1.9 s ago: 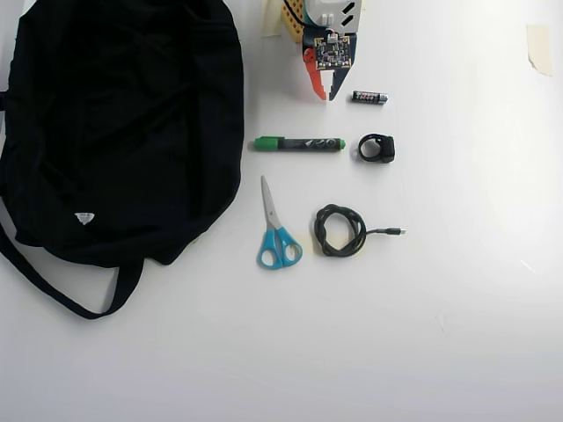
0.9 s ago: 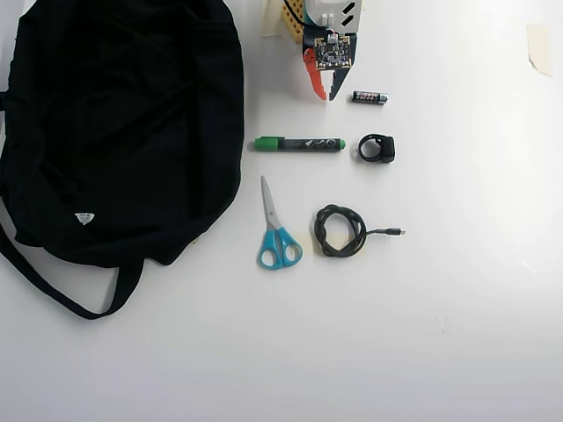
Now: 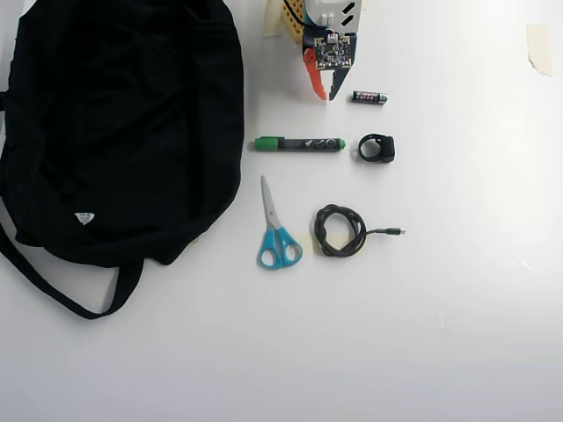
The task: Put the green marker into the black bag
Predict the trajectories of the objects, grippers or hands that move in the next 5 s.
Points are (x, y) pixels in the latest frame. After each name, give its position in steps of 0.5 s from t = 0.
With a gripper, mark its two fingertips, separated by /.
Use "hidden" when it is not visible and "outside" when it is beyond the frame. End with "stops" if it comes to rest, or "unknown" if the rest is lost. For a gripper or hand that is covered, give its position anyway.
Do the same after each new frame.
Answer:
gripper: (333, 101)/(333, 101) (333, 100)/(333, 100) (338, 116)/(338, 116) (369, 138)/(369, 138) (379, 178)/(379, 178) (384, 193)/(384, 193) (366, 204)/(365, 204) (363, 205)/(363, 205) (351, 179)/(351, 179) (344, 144)/(344, 144) (351, 125)/(351, 125)

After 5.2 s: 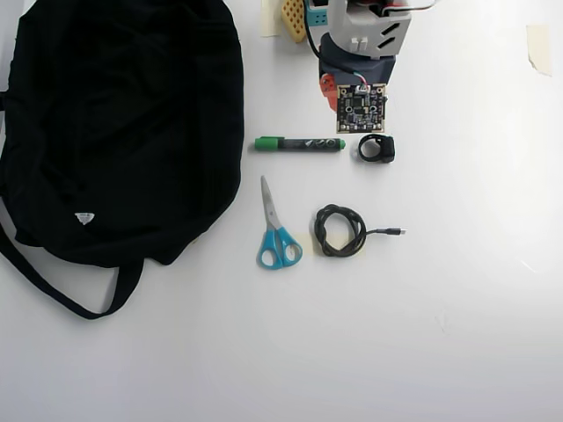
gripper: (349, 118)/(349, 118) (348, 114)/(348, 114) (352, 112)/(352, 113) (330, 119)/(330, 120) (323, 129)/(323, 129) (323, 129)/(322, 129) (322, 132)/(322, 132) (322, 132)/(322, 132) (324, 133)/(309, 131) (330, 151)/(312, 148) (332, 157)/(314, 155)

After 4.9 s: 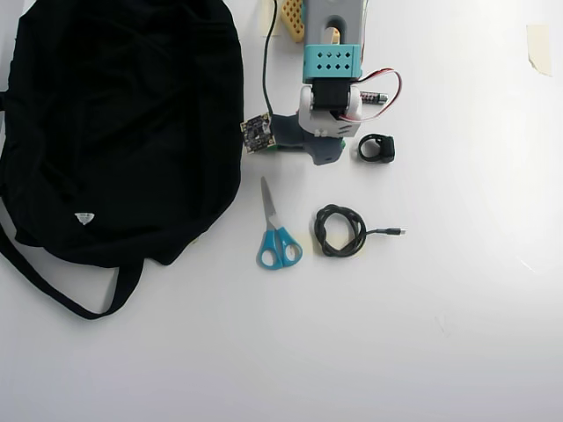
gripper: (331, 155)/(314, 153) (331, 155)/(307, 151) (331, 157)/(307, 153) (325, 149)/(301, 144) (325, 157)/(301, 152) (325, 159)/(301, 154) (324, 159)/(301, 155) (324, 156)/(302, 151) (324, 150)/(319, 149) stops

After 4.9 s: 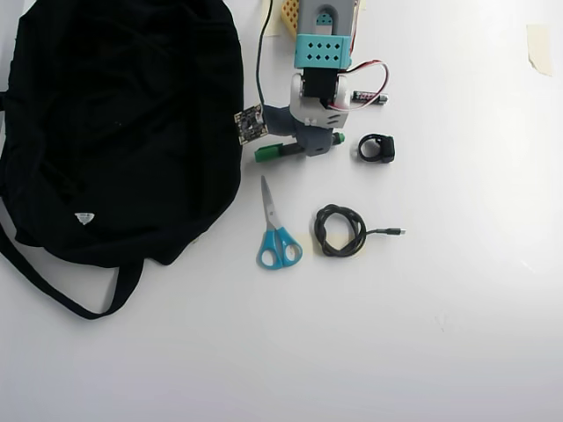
green marker: (300, 147) (301, 148) (302, 138) (299, 126) (261, 100) (180, 65) (158, 76) (135, 86) stops
gripper: (325, 152)/(319, 151) (325, 148)/(320, 149) (326, 143)/(320, 145) (321, 125)/(316, 127) (294, 115)/(288, 116) (199, 84)/(194, 81) (173, 110)/(152, 95) (326, 116)/(325, 116) (334, 108)/(334, 108) (331, 101)/(331, 101) (331, 100)/(331, 100)

